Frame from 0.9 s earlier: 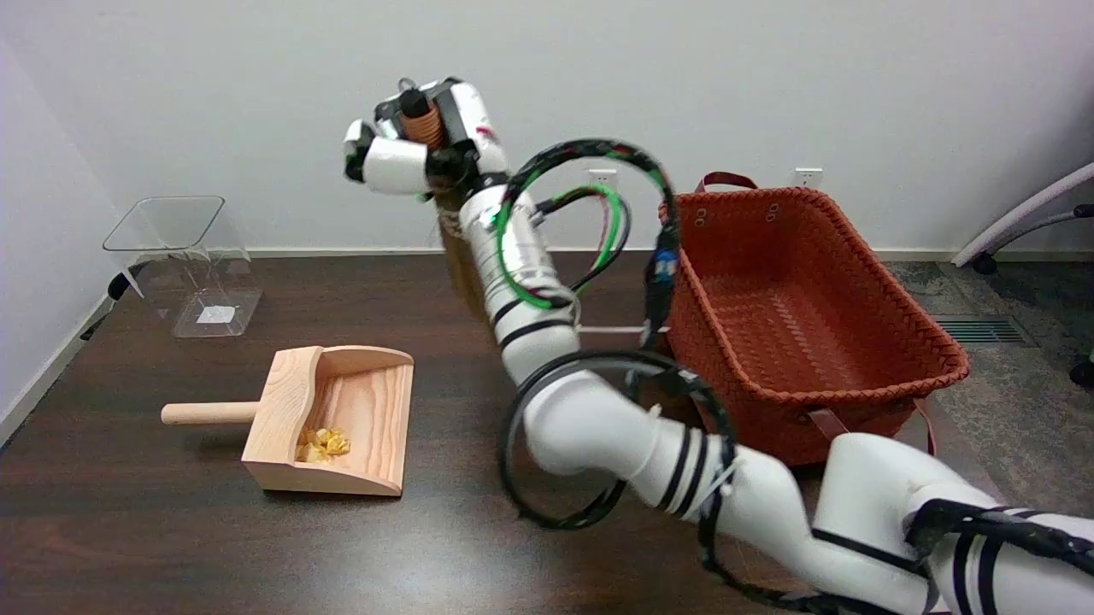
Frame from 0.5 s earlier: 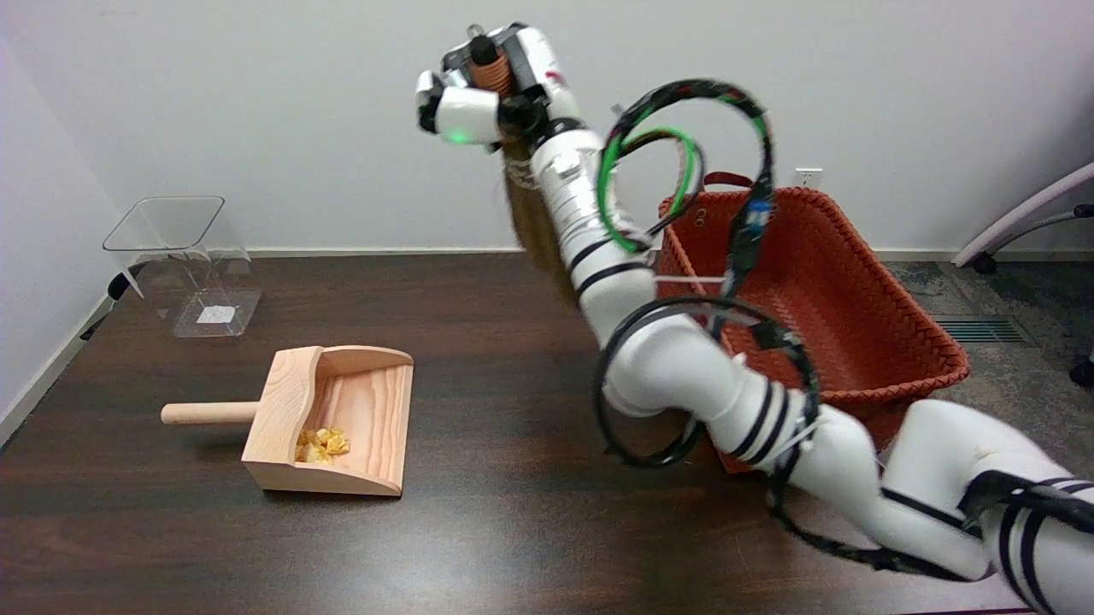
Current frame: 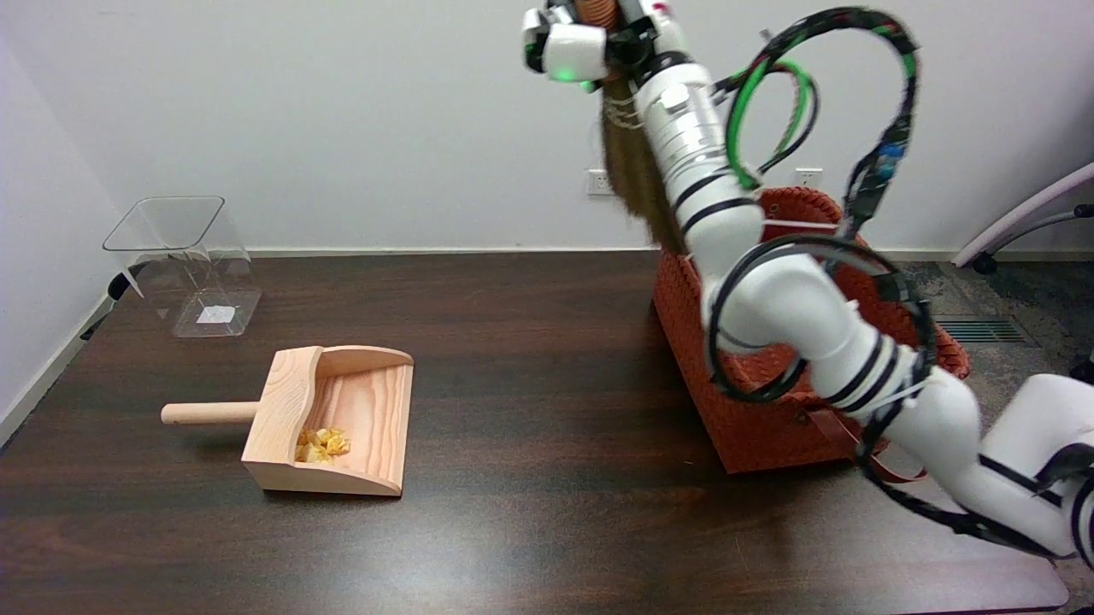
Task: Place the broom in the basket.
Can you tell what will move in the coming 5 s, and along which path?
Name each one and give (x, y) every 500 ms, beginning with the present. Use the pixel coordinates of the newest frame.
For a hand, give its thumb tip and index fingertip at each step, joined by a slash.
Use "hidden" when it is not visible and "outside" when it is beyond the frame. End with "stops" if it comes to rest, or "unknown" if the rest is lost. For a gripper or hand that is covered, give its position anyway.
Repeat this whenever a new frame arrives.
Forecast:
small straw broom: (634, 116) (725, 106) (743, 153) (750, 200) (741, 247) (731, 274) (721, 287) (713, 297) stops
white five-fingered robot hand: (535, 15)/(559, 3) (638, 3)/(668, 0) (668, 54)/(694, 46) (681, 104)/(705, 94) (671, 155)/(693, 145) (655, 187)/(686, 157) (636, 207)/(681, 143) (624, 215)/(683, 123) (640, 183)/(714, 82) (688, 151)/(778, 48) (758, 130)/(863, 36)

